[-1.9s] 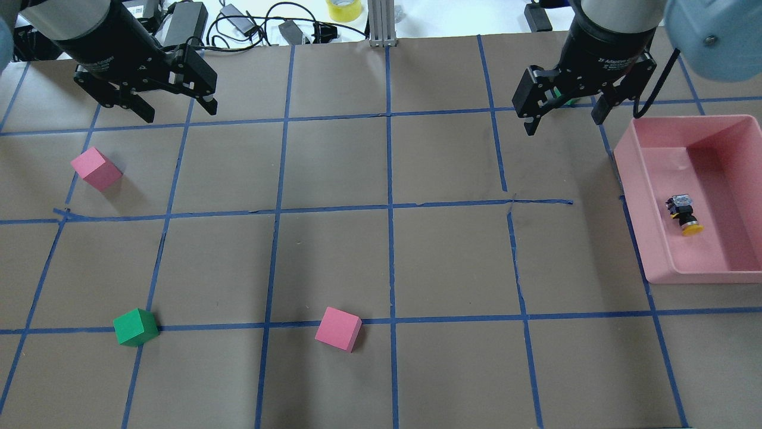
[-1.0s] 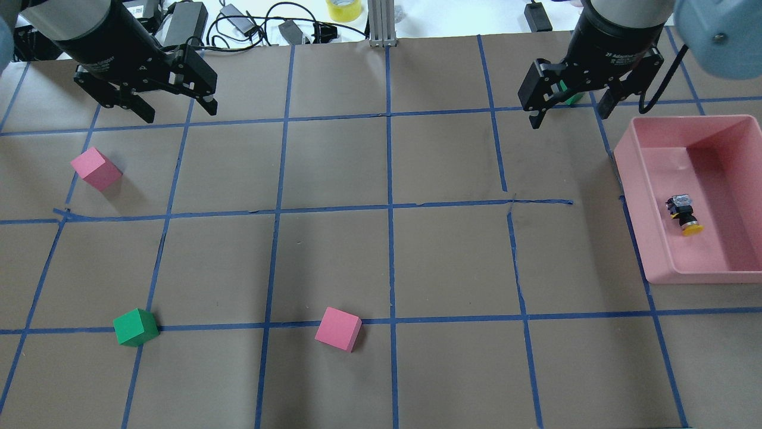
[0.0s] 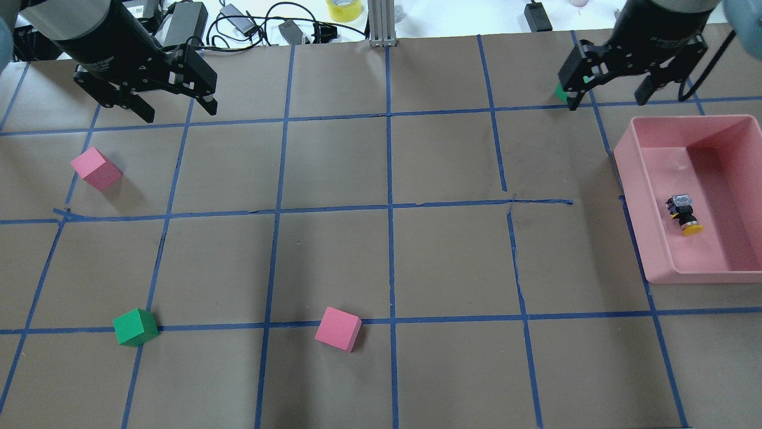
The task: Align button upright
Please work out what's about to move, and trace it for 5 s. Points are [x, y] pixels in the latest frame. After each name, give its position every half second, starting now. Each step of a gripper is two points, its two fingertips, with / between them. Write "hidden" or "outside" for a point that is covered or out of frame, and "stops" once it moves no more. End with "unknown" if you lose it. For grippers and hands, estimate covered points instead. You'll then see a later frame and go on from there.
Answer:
yellow-capped black push button: [683, 214] [683, 214] [683, 214] [683, 214] [683, 214] [683, 214] [683, 214] [684, 214] [697, 211] [715, 195] [739, 171]
robot's right gripper: [577, 105]/[641, 101] [663, 101]/[725, 102] [693, 130]/[751, 133] [698, 179]/[751, 180] [689, 199]/[739, 201] [683, 207]/[730, 209] [677, 214]/[723, 216] [671, 219]/[715, 221] [679, 222]/[701, 224] [697, 206]/[721, 207] [726, 184]/[748, 185]

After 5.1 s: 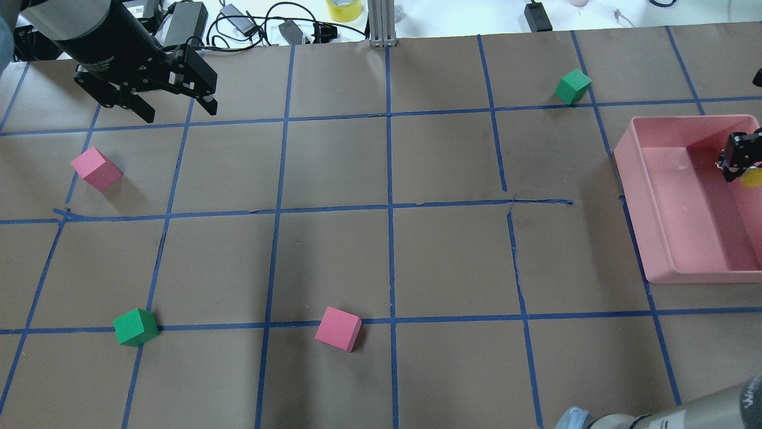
yellow-capped black push button: [745, 164] [726, 139] [681, 117] [598, 116] [506, 121] [435, 128] [416, 140] [397, 151] [382, 162] [380, 170] [380, 170]
robot's left gripper: [155, 118]/[213, 110] [155, 118]/[213, 110] [155, 118]/[213, 110] [155, 118]/[213, 110] [155, 118]/[213, 110] [155, 118]/[213, 110] [155, 118]/[213, 110] [154, 118]/[213, 110] [154, 118]/[212, 110] [153, 121]/[211, 113] [174, 138]/[232, 127]
robot's right gripper: [730, 177]/[752, 178] [713, 153]/[735, 153] [651, 125]/[673, 122] [565, 115]/[585, 110] [463, 129]/[481, 125] [391, 142]/[407, 139] [377, 157]/[393, 156] [374, 165]/[390, 164] [373, 168]/[391, 167] [361, 159]/[402, 159] [388, 138]/[434, 136]

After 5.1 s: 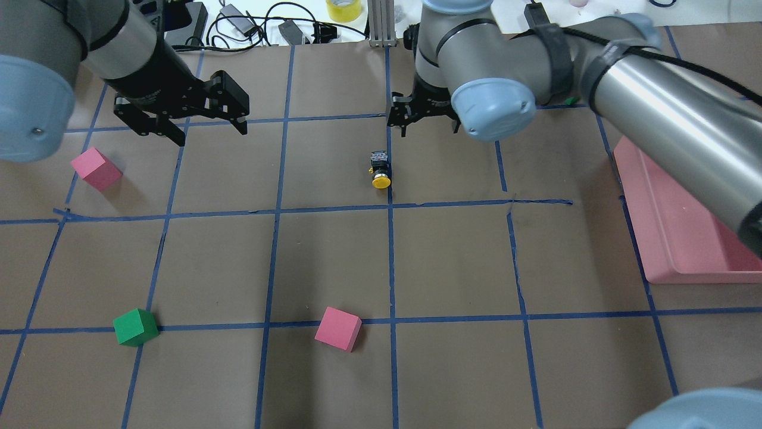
robot's left gripper: [188, 141]/[245, 129] [254, 151]/[305, 141] [297, 172]/[345, 164] [334, 188]/[379, 180] [358, 197]/[399, 190] [370, 191]/[408, 186] [371, 186]/[407, 184] [363, 181]/[398, 179] [364, 180]/[394, 177] [371, 179]/[389, 177] [371, 168]/[389, 167]
robot's right gripper: [407, 131]/[455, 128] [498, 112]/[553, 108] [532, 110]/[594, 105] [516, 110]/[578, 108] [515, 106]/[576, 105] [514, 110]/[575, 108] [514, 111]/[575, 109] [514, 110]/[576, 109] [514, 111]/[576, 109] [514, 106]/[576, 104] [514, 103]/[576, 102]

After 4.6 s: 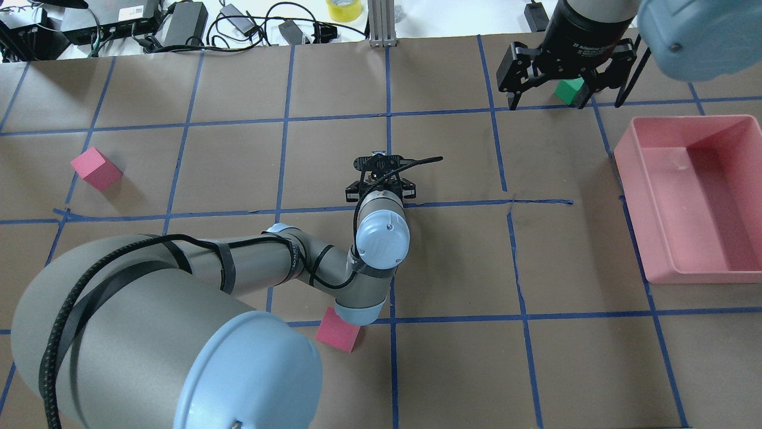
yellow-capped black push button: [380, 170] [380, 159] [379, 168] [379, 182] [387, 198] [385, 195] [390, 198] stops
robot's left gripper: [371, 178]/[388, 177] [371, 165]/[389, 164] [367, 173]/[386, 172] [369, 193]/[389, 188] [387, 208]/[404, 196] [382, 201]/[396, 188] [387, 205]/[399, 191] [386, 206]/[398, 193] [380, 210]/[401, 188] [352, 196]/[385, 166] [277, 182]/[330, 167]

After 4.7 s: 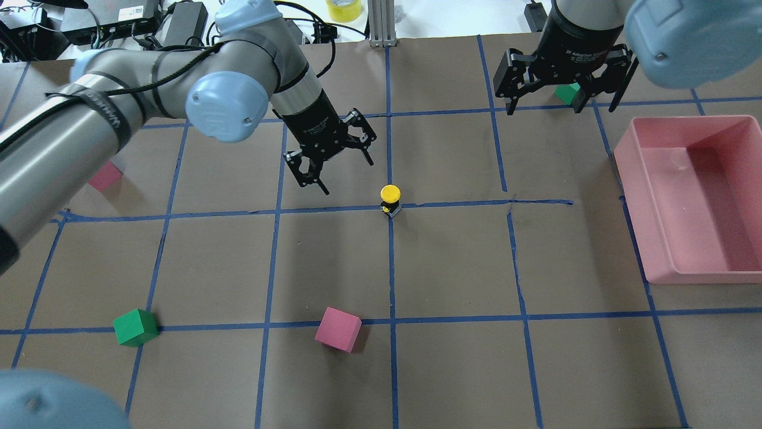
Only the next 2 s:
robot's left gripper: [324, 190]/[365, 164] [247, 172]/[306, 168] [177, 143]/[239, 148] [182, 121]/[243, 124] [190, 122]/[250, 125]

